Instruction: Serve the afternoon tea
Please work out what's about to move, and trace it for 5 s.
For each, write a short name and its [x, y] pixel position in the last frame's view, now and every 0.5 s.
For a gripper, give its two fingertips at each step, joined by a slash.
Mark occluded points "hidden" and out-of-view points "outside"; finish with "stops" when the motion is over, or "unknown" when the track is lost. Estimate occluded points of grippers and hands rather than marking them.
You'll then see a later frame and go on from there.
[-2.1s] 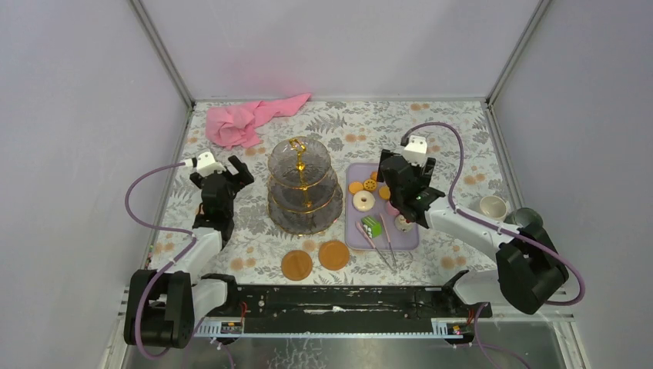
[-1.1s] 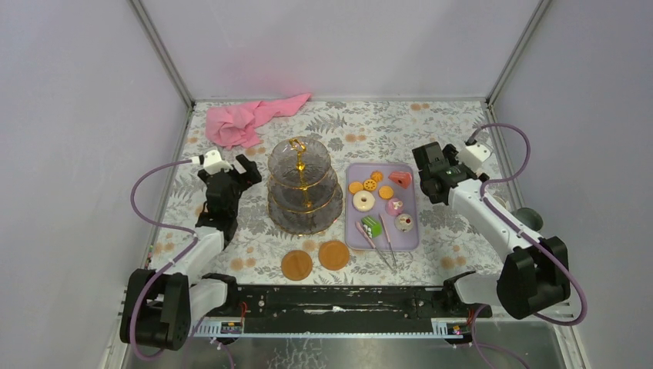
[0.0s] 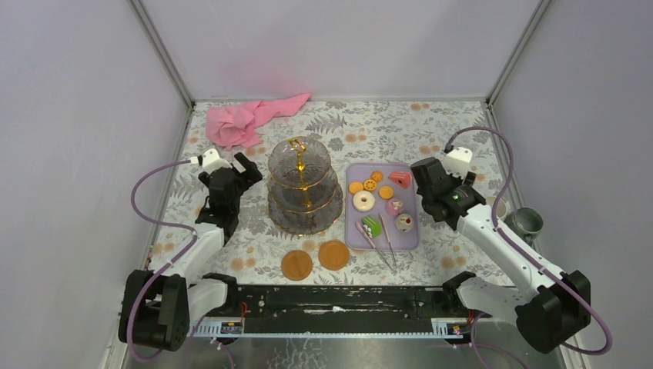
three-tier glass cake stand: [304, 188] [304, 188] [304, 188] [304, 188] [304, 188] [304, 187] [303, 185] [303, 176] [304, 169] stops
robot's left gripper: [230, 174]/[253, 162] [231, 179]/[253, 165] [240, 193]/[258, 178] [242, 194]/[260, 179] [243, 195]/[261, 181] [243, 196]/[261, 181] [247, 200]/[266, 186] [250, 191]/[269, 178] [249, 190]/[270, 177] [246, 186]/[268, 173] [240, 186]/[262, 171]
robot's right gripper: [433, 185]/[457, 193] [432, 190]/[457, 197] [373, 217]/[394, 213] [336, 196]/[357, 196] [327, 187]/[347, 190] [327, 186]/[339, 188] [331, 183]/[332, 183] [332, 175]/[332, 175] [327, 166]/[332, 168] [321, 163]/[334, 167] [320, 163]/[336, 168]

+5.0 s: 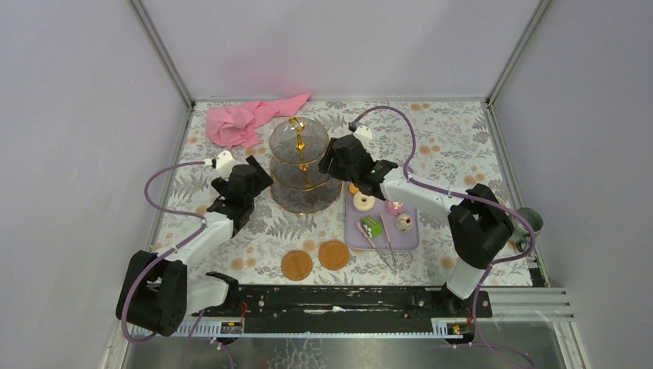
robot's right gripper: [321, 164]/[337, 168] [323, 166]/[344, 170] [327, 166]/[348, 170] [338, 170]/[360, 173] [361, 193]/[385, 191] [374, 224]/[399, 220] [375, 240]/[400, 235] [373, 247]/[397, 241] [374, 250]/[398, 245] [374, 251]/[397, 246] [378, 250]/[393, 247]

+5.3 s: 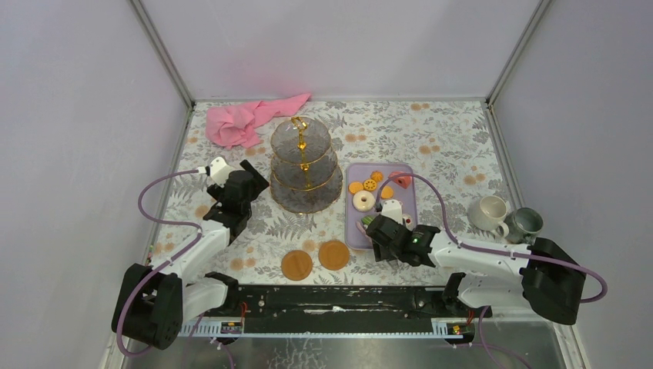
pink-tipped metal tongs: [381, 242] [381, 242] [381, 242] [382, 242] [382, 243] [381, 245] [379, 246] [380, 247] [380, 245] [375, 238] [370, 231]
green cake slice: [371, 226] [371, 226] [371, 226] [373, 226] [373, 227] [373, 227] [374, 227] [374, 227] [374, 225] [367, 216] [360, 207]

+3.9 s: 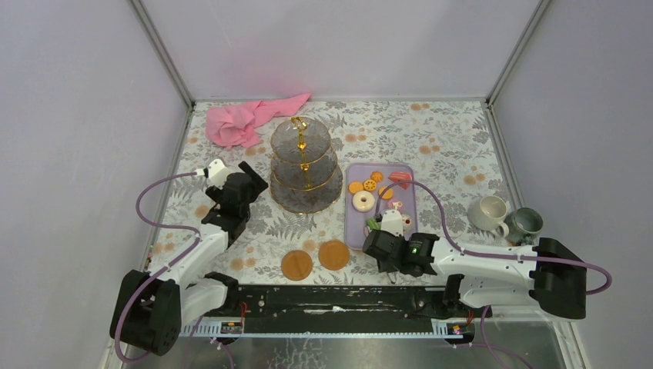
pink-tipped metal tongs: [381, 246] [376, 239] [370, 232] [357, 221] [335, 205] [324, 194] [322, 189] hidden hidden hidden hidden
green cake slice: [374, 226] [368, 217] [361, 208] [347, 197] [324, 182] [315, 172] [313, 168] hidden hidden hidden hidden
robot's right gripper: [381, 262]/[390, 259] [379, 259]/[388, 257] [374, 250]/[384, 247] [355, 232]/[365, 229] [333, 218]/[342, 214] [326, 208]/[336, 204] [323, 203]/[332, 199] [321, 199]/[330, 195] stops

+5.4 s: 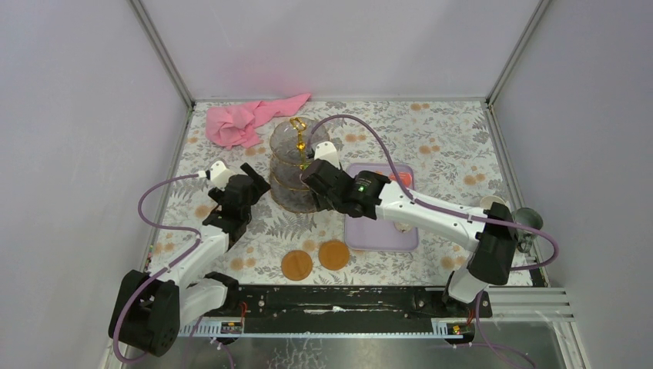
pink-tipped metal tongs: [321, 187] [322, 190] [326, 197] [337, 202] [346, 207] hidden hidden hidden [376, 222] [375, 231] [372, 232]
robot's right gripper: [320, 197]/[332, 192] [322, 199]/[334, 194] [324, 203]/[335, 198] [327, 204]/[339, 199] [340, 210]/[352, 206] [375, 209]/[387, 207] [378, 201]/[391, 200] [379, 213]/[390, 213] [367, 237]/[377, 236] [371, 248]/[382, 247] [369, 251]/[381, 250]

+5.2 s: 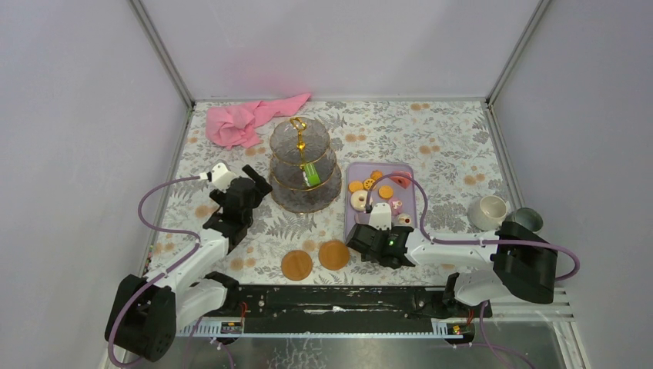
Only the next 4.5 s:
pink-tipped metal tongs: [370, 232] [369, 231] [369, 230] [368, 228] [369, 226] [369, 225] [369, 226] [370, 227] [371, 226] [366, 209]
robot's right gripper: [367, 250]/[381, 249] [364, 250]/[382, 248] [365, 246]/[384, 244] [366, 243]/[384, 241] [365, 238]/[383, 237] [364, 239]/[383, 238] [366, 241]/[384, 239] [368, 240]/[381, 238] [368, 237]/[380, 235] [360, 219]/[373, 216]

